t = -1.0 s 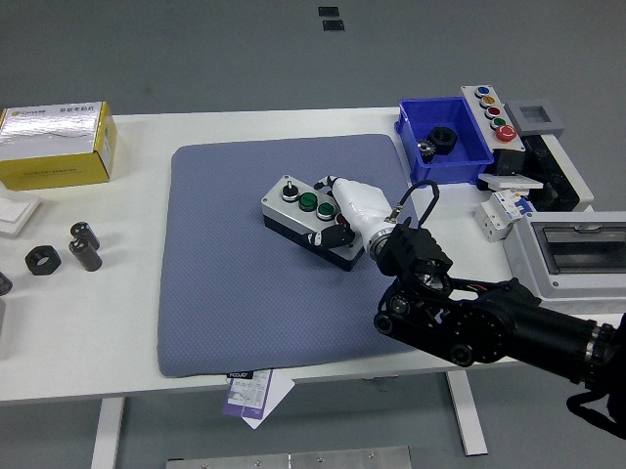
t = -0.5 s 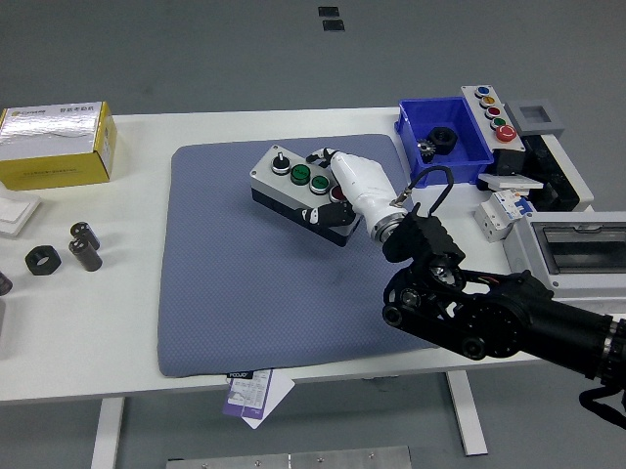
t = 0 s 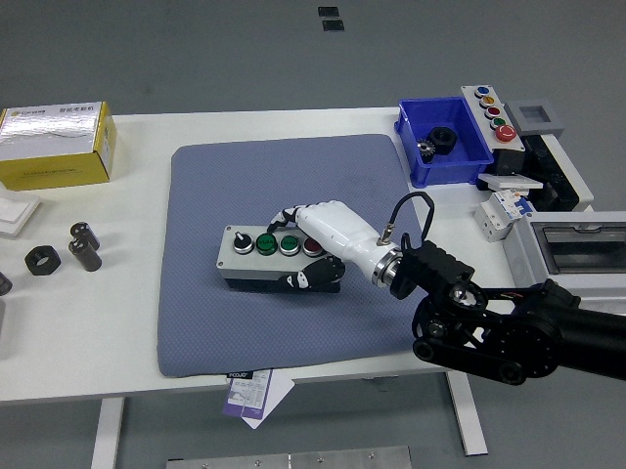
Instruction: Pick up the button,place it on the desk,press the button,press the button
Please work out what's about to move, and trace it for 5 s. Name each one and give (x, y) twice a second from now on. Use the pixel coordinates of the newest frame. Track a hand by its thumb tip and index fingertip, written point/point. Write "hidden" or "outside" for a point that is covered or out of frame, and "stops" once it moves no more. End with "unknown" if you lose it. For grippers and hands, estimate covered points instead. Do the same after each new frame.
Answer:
grey push-button control box: (280, 258) (291, 272) (295, 269) (295, 262) (295, 259) (298, 260) (301, 259) (314, 269) stops
white and black five-fingered robot hand: (282, 280)/(270, 230) (295, 292)/(284, 244) (298, 290)/(285, 230) (299, 278)/(287, 216) (300, 273)/(287, 210) (303, 272)/(288, 208) (306, 269)/(292, 206) (313, 264)/(294, 203) (334, 244)/(322, 172) (405, 214)/(385, 147) (420, 235)/(391, 200)

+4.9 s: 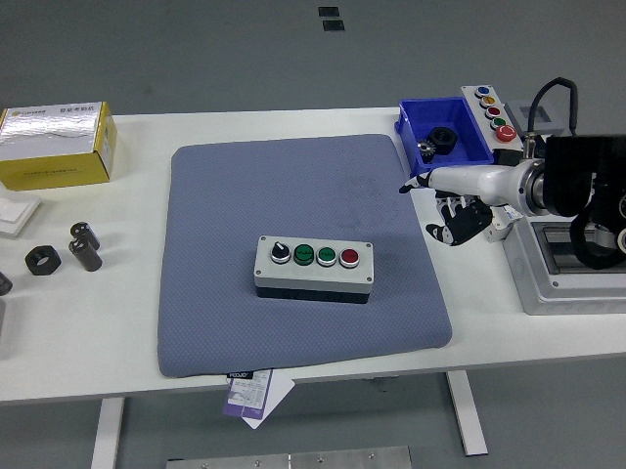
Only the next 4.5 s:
white and black five-fingered robot hand: (427, 228)/(400, 191) (388, 267)/(355, 234) (375, 288)/(349, 257) (377, 284)/(351, 254) (376, 284)/(350, 252) (380, 290)/(352, 258) (371, 242)/(342, 205) (417, 216)/(403, 152) (484, 192)/(456, 147) (536, 158)/(489, 148)

